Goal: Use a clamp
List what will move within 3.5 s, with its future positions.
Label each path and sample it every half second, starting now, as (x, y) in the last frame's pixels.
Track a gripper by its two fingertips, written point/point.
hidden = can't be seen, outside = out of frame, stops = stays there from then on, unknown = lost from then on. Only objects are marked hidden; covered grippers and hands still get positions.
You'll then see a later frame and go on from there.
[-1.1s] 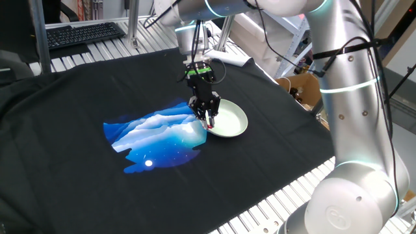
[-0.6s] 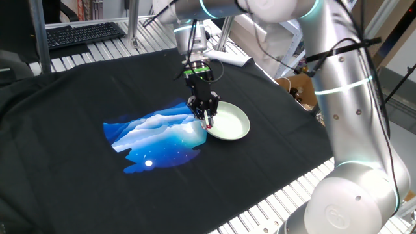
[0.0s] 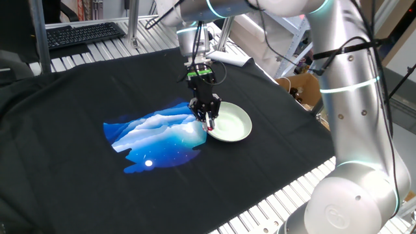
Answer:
gripper: (208, 131)/(212, 130) (206, 130)/(211, 128) (203, 131)/(214, 128) (202, 130)/(216, 127) (201, 129)/(210, 127) (195, 125)/(196, 125) (182, 122)/(182, 122) (178, 121)/(178, 121)

